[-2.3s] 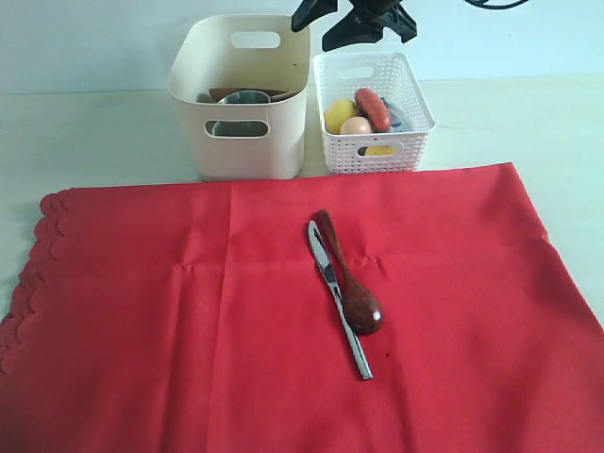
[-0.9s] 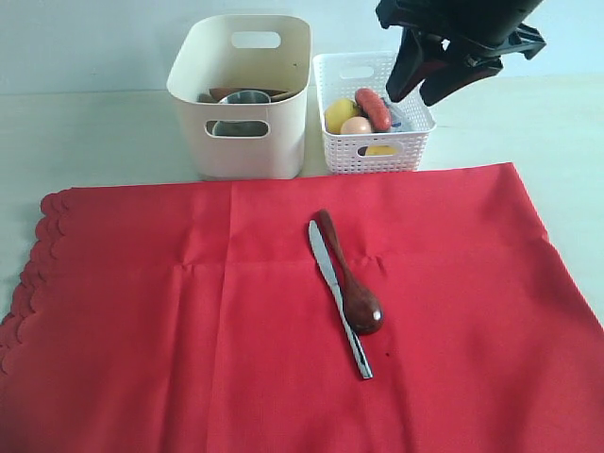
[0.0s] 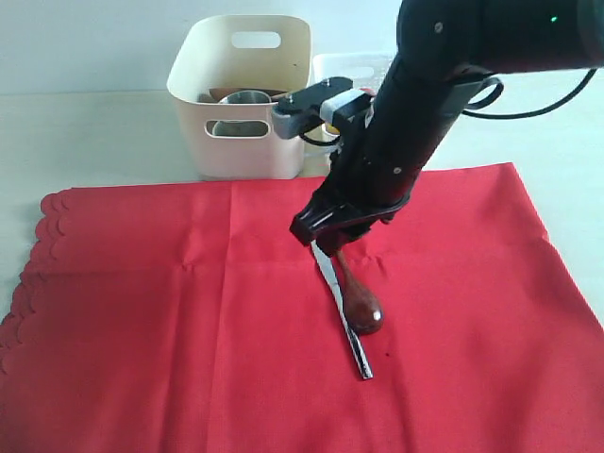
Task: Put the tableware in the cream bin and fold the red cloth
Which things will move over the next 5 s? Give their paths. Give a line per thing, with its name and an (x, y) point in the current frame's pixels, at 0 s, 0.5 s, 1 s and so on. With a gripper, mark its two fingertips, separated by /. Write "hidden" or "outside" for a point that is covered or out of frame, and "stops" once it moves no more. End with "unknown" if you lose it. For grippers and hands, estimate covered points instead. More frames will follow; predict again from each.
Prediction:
brown wooden spoon: (352, 279) (352, 279) (353, 280) (361, 278) (365, 251) (368, 217) (317, 103) (266, 12) (234, 37) (230, 69) (225, 95)
robot's right gripper: (319, 258)/(347, 240) (327, 268)/(355, 254) (330, 272)/(358, 259) (342, 269)/(349, 266) (348, 273)/(355, 270) (342, 213)/(349, 209) (305, 78)/(314, 75) outside (218, 19)/(226, 17) (220, 43)/(228, 41) (216, 78)/(240, 69)

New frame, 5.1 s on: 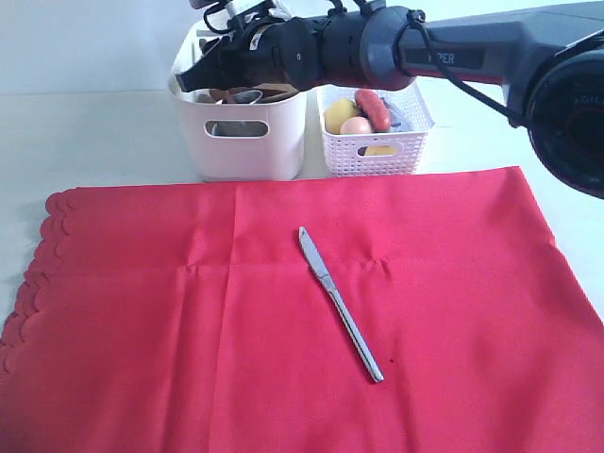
silver table knife: (339, 303) (339, 303) (339, 303) (339, 303) (339, 303) (339, 303) (339, 303) (339, 303) (337, 304) (296, 205) (238, 59)
robot's right gripper: (214, 73)/(241, 64) (213, 59)/(243, 54) (226, 72)/(258, 66) (277, 107)/(309, 96) (345, 206)/(375, 190) (360, 268)/(389, 252) (343, 287)/(372, 273) (325, 329)/(353, 312) (339, 327)/(347, 322) (331, 285)/(341, 279) (220, 69)/(231, 66)

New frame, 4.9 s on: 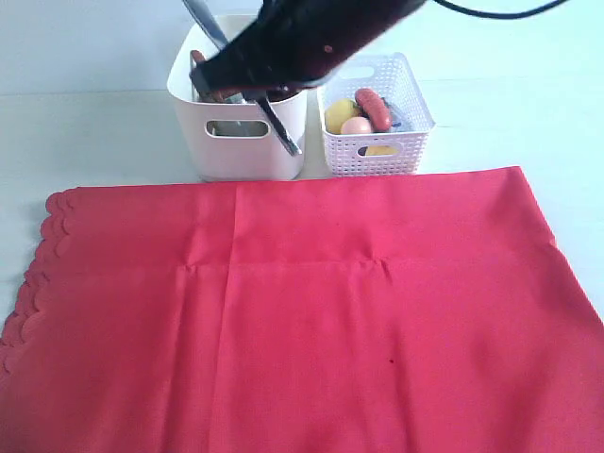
silver table knife: (241, 71) (229, 11) (249, 67) (250, 80) stops
robot's right gripper: (248, 111)/(259, 107) (232, 32)/(242, 30) (256, 90)/(273, 87) (261, 88)/(285, 84) (286, 102)/(304, 98) (318, 70)/(318, 70) (377, 69)/(377, 69) (452, 124)/(452, 123) (470, 204)/(470, 204) (467, 235)/(468, 235) (454, 278)/(454, 278)

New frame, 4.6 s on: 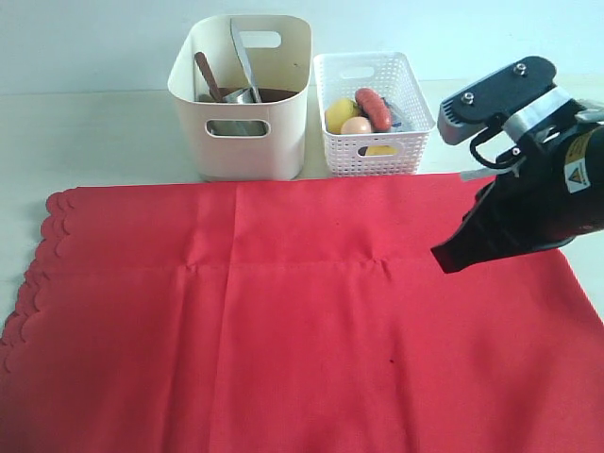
robot's left gripper: outside outside outside outside (89, 367)/(90, 367) (92, 334)/(142, 321) (71, 364)/(116, 341) (76, 375)/(120, 353) (109, 376)/(147, 352) (155, 369)/(189, 352) (172, 359)/(174, 358)
robot's right gripper: (463, 240)/(463, 240) (453, 287)/(453, 287) (500, 281)/(501, 281) (499, 290)/(500, 290) (493, 301)/(494, 301) (493, 301)/(494, 301) (493, 301)/(494, 301) (493, 301)/(493, 301) (493, 301)/(493, 301) (492, 300)/(492, 300) (488, 300)/(488, 300)

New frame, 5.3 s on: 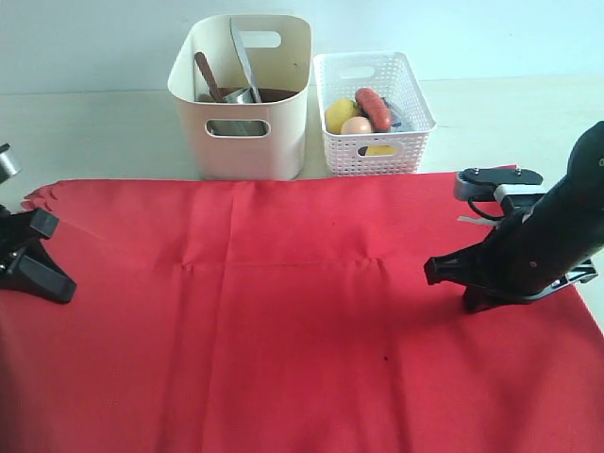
red scalloped cloth: (298, 316) (274, 307) (319, 303) (363, 300) (393, 294) (423, 288) (453, 281) (442, 310) (445, 310) stops
robot's left gripper: (147, 342)/(149, 342) (156, 261)/(159, 260) (393, 224)/(396, 225) (518, 225)/(521, 225) (539, 245)/(543, 245) outside outside outside (519, 127)/outside (408, 154)/(470, 163) (378, 129)/(438, 141)
robot's right gripper: (458, 303)/(458, 303) (432, 309)/(432, 309) (410, 316)/(411, 316) (480, 269)/(480, 269) (538, 279)/(538, 279) (527, 296)/(527, 296) (582, 280)/(583, 280) outside (553, 234)/(601, 242) (530, 257)/(588, 292) (484, 253)/(528, 296)

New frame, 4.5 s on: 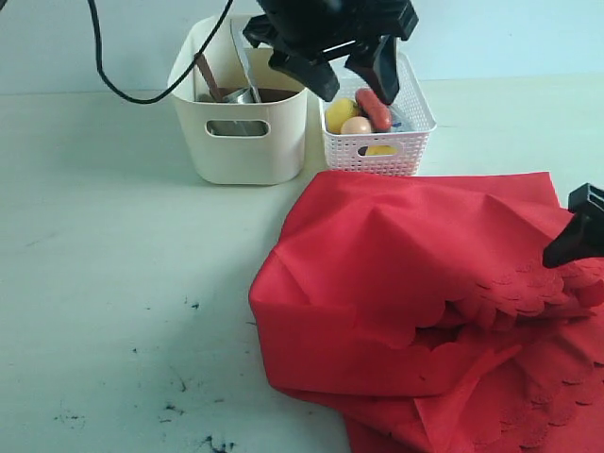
red scalloped cloth: (445, 310) (447, 310) (460, 294) (485, 267) (497, 264) (497, 270) (497, 270) (497, 270) (497, 271) (497, 264) (497, 253)
robot's left gripper: (408, 154)/(470, 163) (378, 129)/(438, 141) (361, 78)/(426, 88) (360, 59)/(427, 70) (359, 61)/(426, 72) (359, 61)/(425, 72) (337, 38)/(404, 51) (299, 35)/(367, 55) (231, 46)/(298, 69) (203, 83)/(271, 110) (167, 124)/(235, 157)
robot's right gripper: (530, 257)/(588, 292) (484, 253)/(528, 296) (485, 224)/(487, 226) (532, 97)/(534, 98) (526, 146)/(531, 150) (546, 99)/(583, 125) (529, 221)/(575, 247) (511, 292)/(565, 322) (505, 314)/(568, 334) (491, 318)/(553, 344) (517, 219)/(519, 220)

